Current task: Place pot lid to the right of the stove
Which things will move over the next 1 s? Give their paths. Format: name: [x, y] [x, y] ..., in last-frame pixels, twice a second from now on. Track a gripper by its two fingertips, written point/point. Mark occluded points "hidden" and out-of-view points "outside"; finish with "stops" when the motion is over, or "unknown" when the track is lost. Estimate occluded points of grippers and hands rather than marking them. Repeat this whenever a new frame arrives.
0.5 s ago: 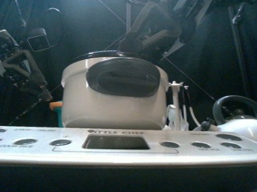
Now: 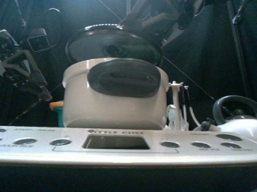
dark round pot lid: [114, 48] [166, 39] [245, 83]
right gripper: [117, 31]/[124, 32] [167, 23]/[177, 24] [237, 76]/[250, 70]

